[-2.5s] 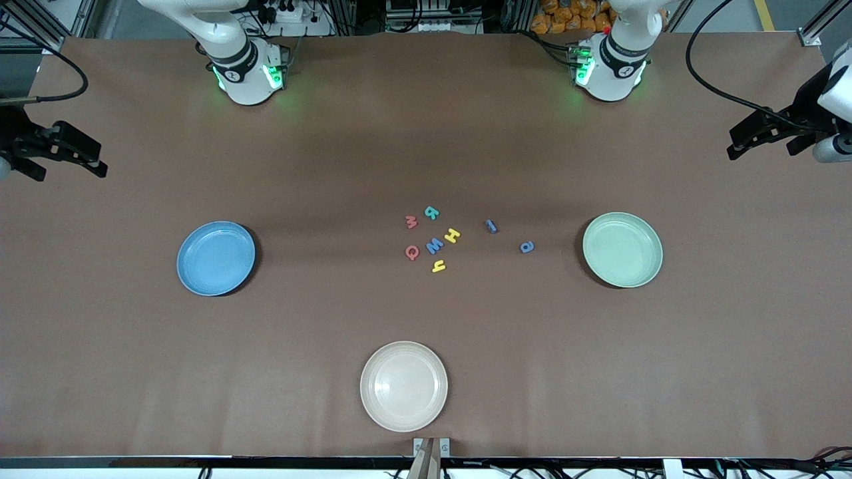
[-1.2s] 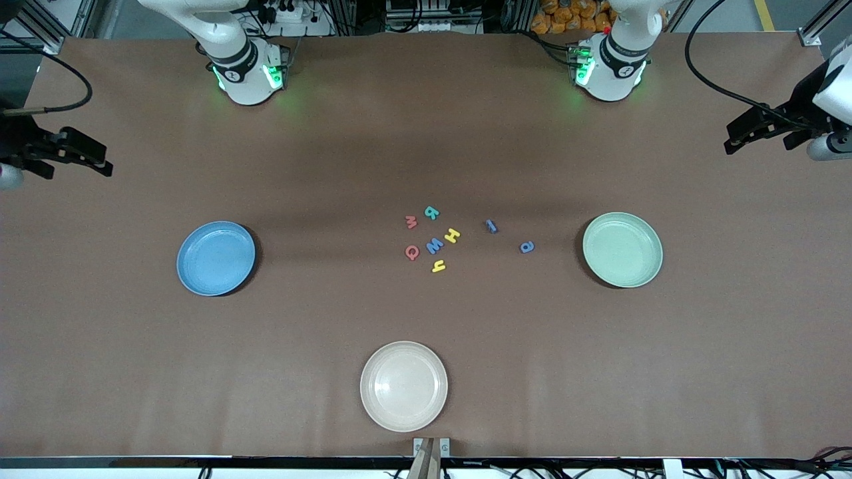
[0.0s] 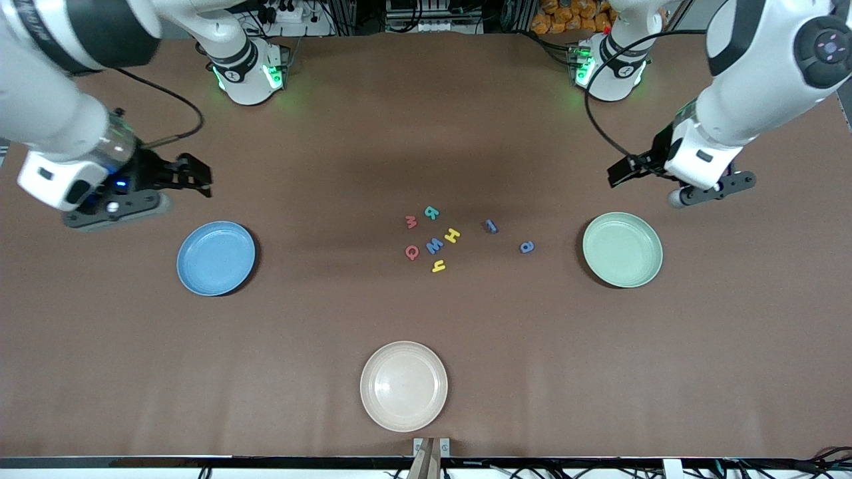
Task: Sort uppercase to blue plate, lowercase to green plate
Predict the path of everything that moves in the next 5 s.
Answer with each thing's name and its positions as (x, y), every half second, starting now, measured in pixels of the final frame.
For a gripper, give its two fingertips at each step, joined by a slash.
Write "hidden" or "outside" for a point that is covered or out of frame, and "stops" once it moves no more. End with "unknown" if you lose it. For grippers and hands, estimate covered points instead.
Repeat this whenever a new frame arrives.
robot's left gripper: (613, 184)/(655, 173) (560, 203)/(594, 185) (523, 206)/(553, 187) (492, 208)/(520, 188) (487, 211)/(515, 192) (484, 223)/(511, 205) (481, 228)/(508, 210) (480, 232)/(505, 215) (482, 233)/(499, 221) (484, 231)/(495, 224) (488, 230)/(492, 227)
robot's right gripper: (157, 206)/(207, 193) (232, 227)/(277, 208) (260, 233)/(302, 213) (263, 234)/(305, 214) (252, 241)/(295, 222) (223, 251)/(266, 233) (234, 252)/(275, 234) (293, 239)/(325, 220) (322, 228)/(346, 211) (364, 220)/(386, 199) (385, 230)/(410, 212)

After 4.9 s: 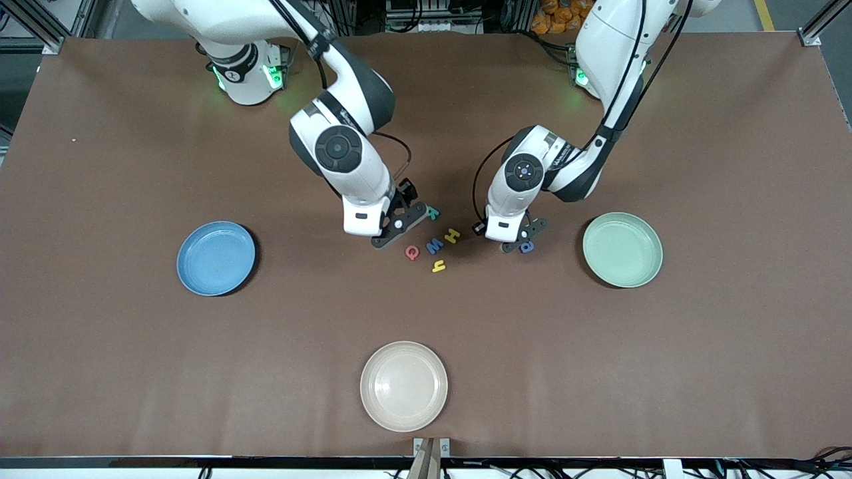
robot's left gripper: (487, 230)/(492, 227) (492, 232)/(495, 230) (531, 236)/(534, 235) (599, 239)/(603, 238) (627, 238)/(631, 237) (620, 241)/(629, 239) (615, 247)/(647, 241) (644, 248)/(682, 240) (660, 240)/(701, 231) (640, 229)/(681, 222) (598, 227)/(635, 217)
robot's right gripper: (381, 227)/(406, 208) (393, 238)/(419, 223) (392, 247)/(419, 236) (398, 253)/(424, 245) (397, 253)/(421, 248) (397, 251)/(420, 248) (398, 250)/(420, 248) (399, 254)/(420, 252) (403, 257)/(416, 255) (373, 269)/(388, 268) (279, 260)/(294, 260)

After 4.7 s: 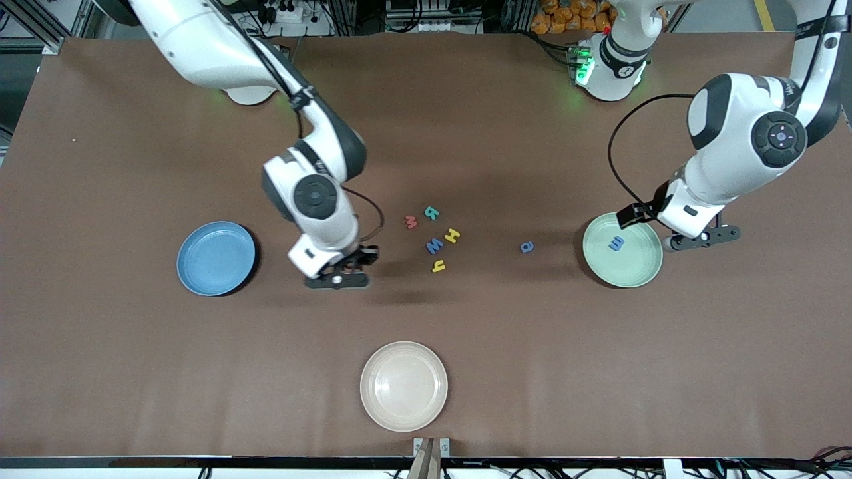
robot's left gripper: (622, 226)/(660, 218) (579, 228)/(614, 217) (538, 228)/(570, 216) (520, 230)/(552, 220) (516, 233)/(547, 224) (518, 235)/(550, 227) (520, 243)/(551, 235) (519, 250)/(551, 242) (515, 249)/(545, 240) (518, 248)/(540, 242) (519, 248)/(536, 242)
robot's right gripper: (340, 266)/(355, 266) (245, 262)/(260, 262) (200, 259)/(215, 257) (199, 259)/(228, 257) (152, 260)/(194, 258) (138, 256)/(184, 253) (141, 252)/(189, 247) (131, 246)/(180, 241) (141, 244)/(189, 242) (165, 241)/(213, 240) (212, 233)/(260, 231)

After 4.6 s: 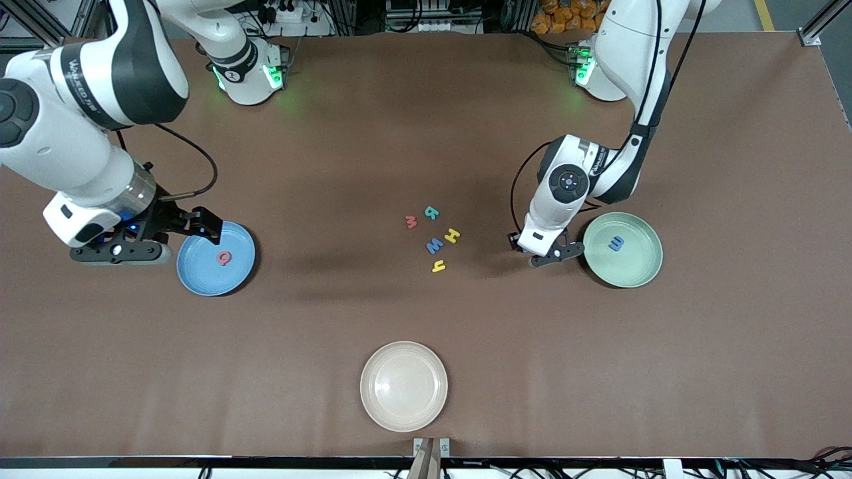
robot's left gripper: (519, 248)/(539, 242) (518, 248)/(535, 242) (520, 248)/(532, 244) (524, 250)/(537, 246) (544, 250)/(557, 247) (603, 248)/(618, 247) (628, 242)/(644, 240) (612, 243)/(648, 240) (588, 245)/(624, 242) (585, 247)/(621, 244) (576, 245)/(611, 242)
robot's right gripper: (168, 241)/(216, 240) (231, 231)/(279, 227) (317, 225)/(360, 214) (380, 215)/(413, 197) (400, 221)/(424, 199) (421, 214)/(441, 192) (426, 218)/(442, 198) (426, 214)/(441, 195) (424, 216)/(437, 200) (427, 216)/(437, 203) (429, 215)/(435, 208)

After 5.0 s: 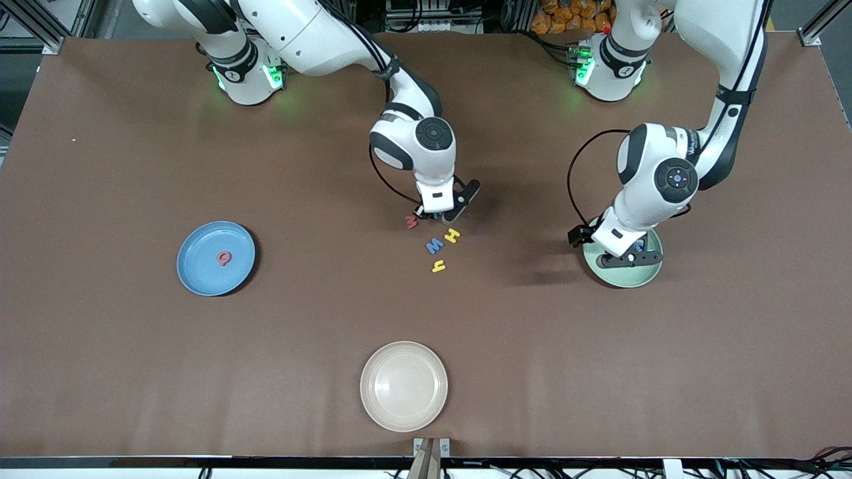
teal letter R: (431, 213) hidden hidden hidden hidden (201, 252) stops
robot's left gripper: (576, 245)/(611, 242) (570, 246)/(606, 242) (538, 237)/(572, 230) (493, 228)/(525, 216) (458, 231)/(488, 215) (424, 229)/(454, 213) (398, 219)/(429, 208) (398, 222)/(430, 213) (399, 226)/(428, 218) (401, 224)/(421, 218) (406, 224)/(417, 220)
robot's right gripper: (429, 215)/(435, 208) (404, 225)/(412, 218) (278, 235)/(290, 230) (211, 238)/(223, 235) (199, 241)/(210, 239) (181, 250)/(206, 246) (135, 264)/(177, 258) (116, 256)/(161, 250) (106, 250)/(153, 243) (83, 226)/(133, 220) (78, 222)/(129, 215)

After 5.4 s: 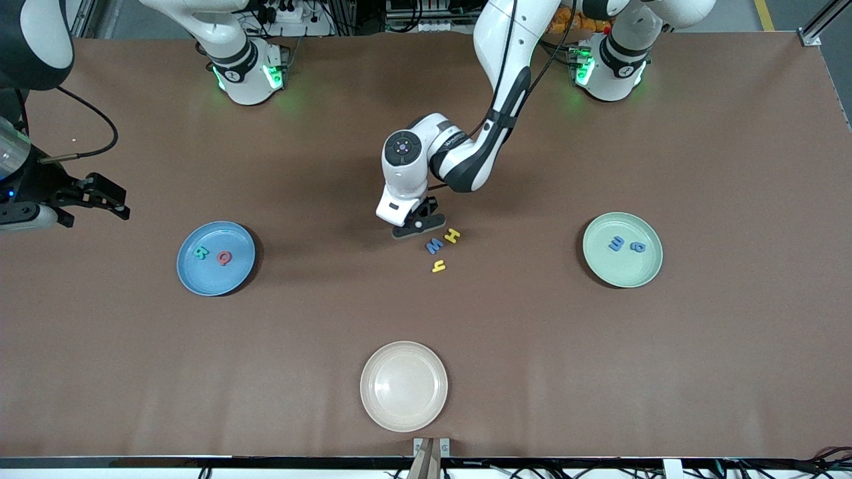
robot's left gripper: (407, 225)/(416, 222) (414, 226)/(424, 223) (480, 231)/(491, 229) (589, 224)/(600, 223) (626, 232)/(637, 232) (618, 240)/(636, 239) (614, 242)/(649, 241) (594, 244)/(630, 241) (593, 246)/(629, 240) (600, 249)/(636, 243) (613, 248)/(649, 240)
robot's right gripper: (75, 222)/(127, 216) (79, 223)/(131, 215) (70, 217)/(123, 209) (61, 212)/(114, 205) (64, 212)/(118, 204) (68, 213)/(121, 206) (74, 214)/(127, 205) (96, 211)/(148, 206) (132, 210)/(181, 210) (224, 225)/(268, 234) (324, 239)/(360, 254)

